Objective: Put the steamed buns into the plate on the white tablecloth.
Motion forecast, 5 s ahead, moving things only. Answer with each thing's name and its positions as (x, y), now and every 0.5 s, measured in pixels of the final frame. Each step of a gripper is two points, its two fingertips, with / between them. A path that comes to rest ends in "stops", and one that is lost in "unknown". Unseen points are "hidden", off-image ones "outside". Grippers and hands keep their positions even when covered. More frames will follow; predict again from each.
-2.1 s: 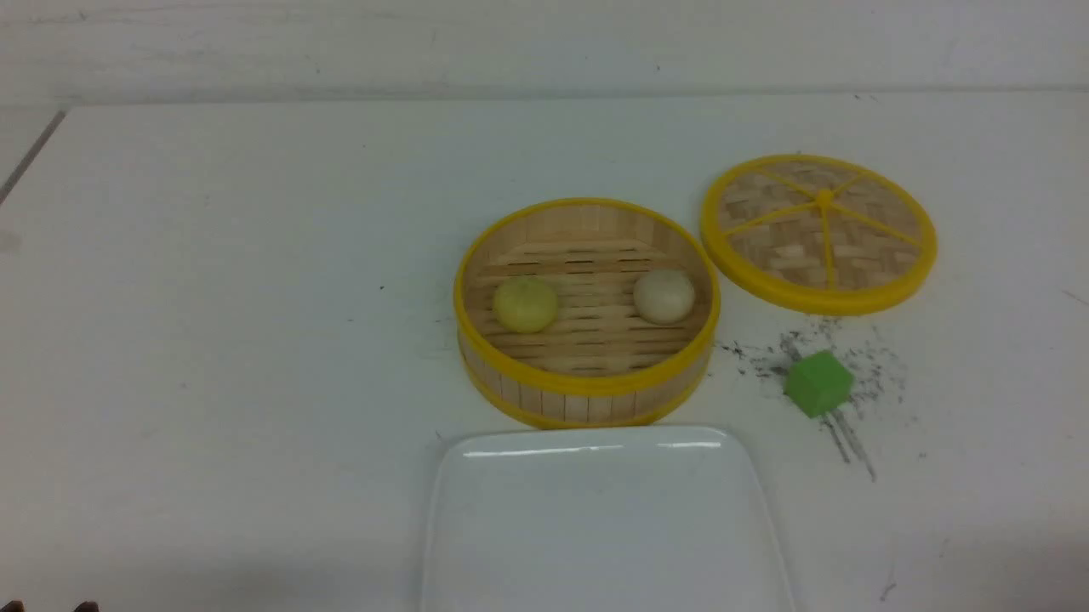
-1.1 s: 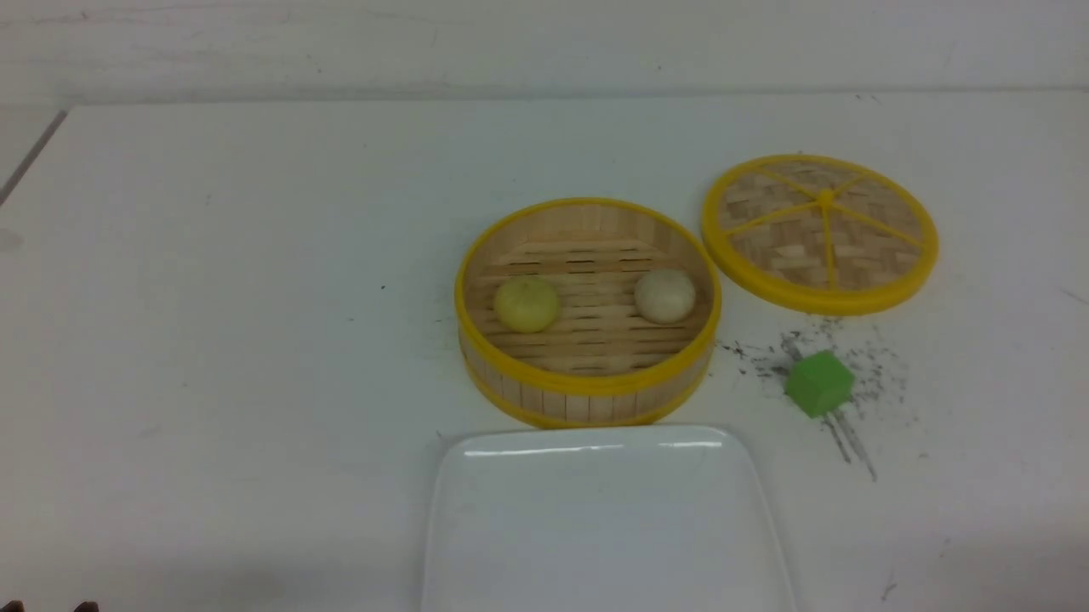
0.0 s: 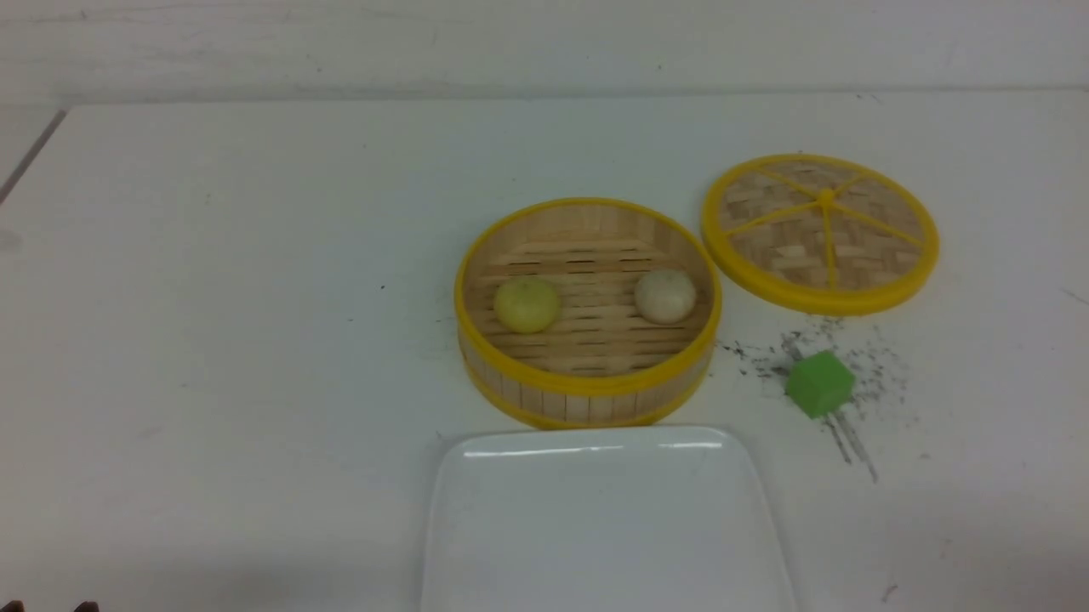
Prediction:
white steamed bun: (665, 296) (665, 296) (665, 296) (665, 296) (665, 296) (664, 296) (664, 321) (671, 408) (685, 489) (696, 529) (696, 529)
robot's left gripper: outside outside outside (42, 559)/(50, 521) outside (37, 400)/(53, 391) (262, 387)/(272, 383) (246, 391)/(281, 377) (241, 382)/(277, 369) (309, 314)/(354, 303) (498, 265)/(543, 269)
robot's right gripper: outside outside (946, 395)/(951, 395) (857, 364)/(870, 363) (724, 308)/(763, 298) (668, 277)/(707, 261) (647, 307)/(683, 286) (687, 198)/(691, 197) (647, 533)/(691, 509) (798, 390)/(852, 352) (1018, 529)/(1018, 529)

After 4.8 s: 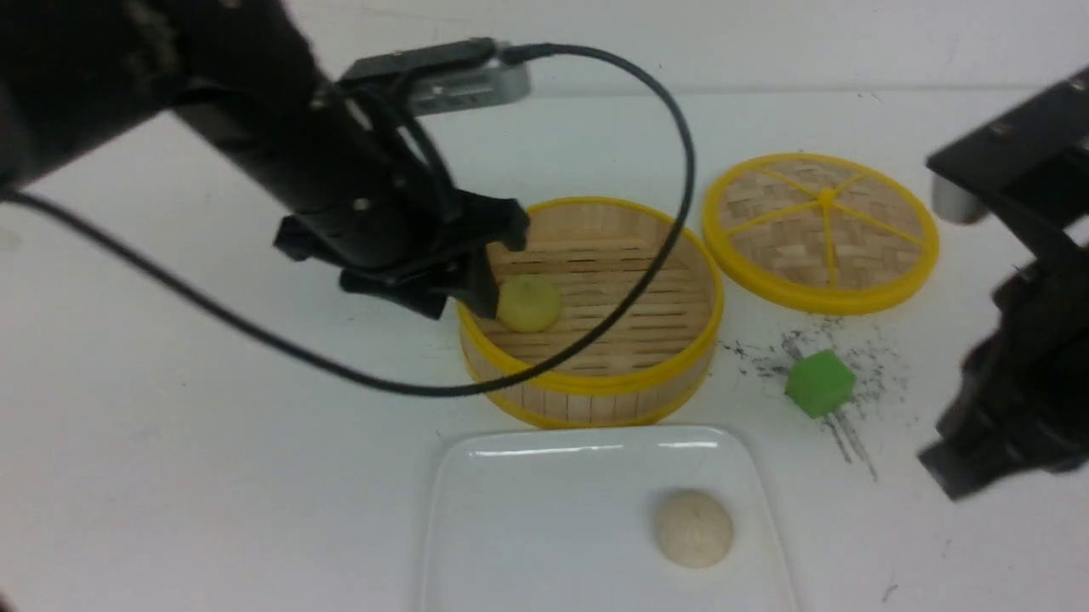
yellow steamed bun: (528, 304) (526, 303) (524, 303) (480, 151) (570, 517) (574, 532) (578, 548) (580, 558) stops
robot's left gripper: (446, 303)/(494, 303) (510, 276)/(552, 283) (518, 302)/(522, 303) (471, 159)/(474, 159) (555, 504)/(568, 508) (532, 498)/(591, 513) (536, 427)/(537, 428) (536, 416)/(537, 416) (523, 416)/(525, 416) (494, 367)/(497, 368) (265, 382)/(269, 382)
robot's right gripper: (949, 432)/(950, 432) (1012, 547)/(1012, 547) (1000, 555)/(1001, 554) outside outside outside outside outside outside outside outside

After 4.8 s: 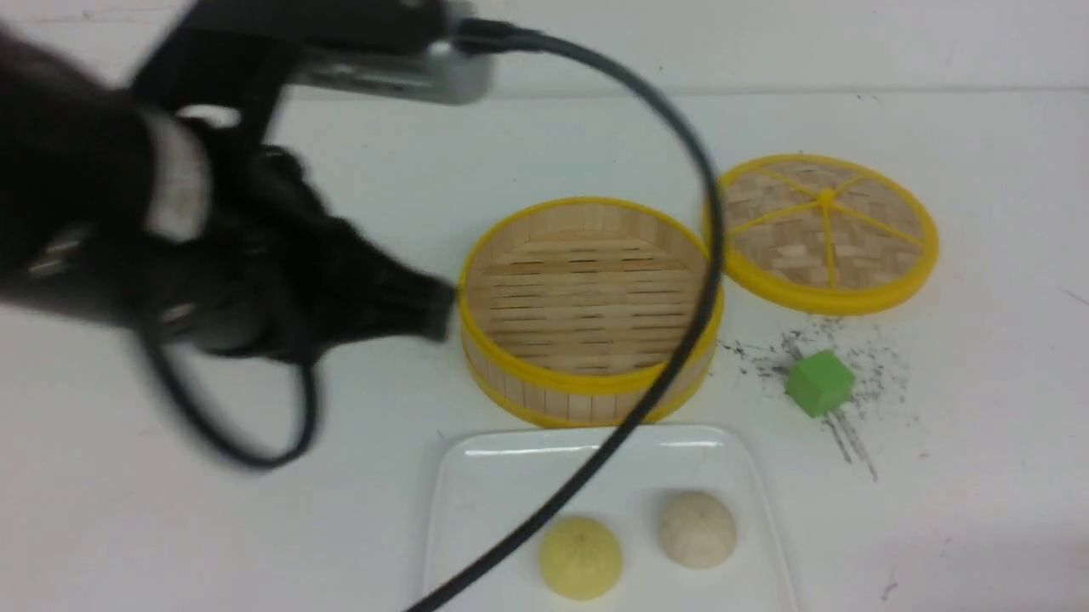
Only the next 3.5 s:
robot's left gripper: (353, 310)/(357, 311) (293, 457)/(295, 458) (293, 467)/(297, 469) (217, 511)/(225, 514) (37, 595)/(49, 595) outside stops

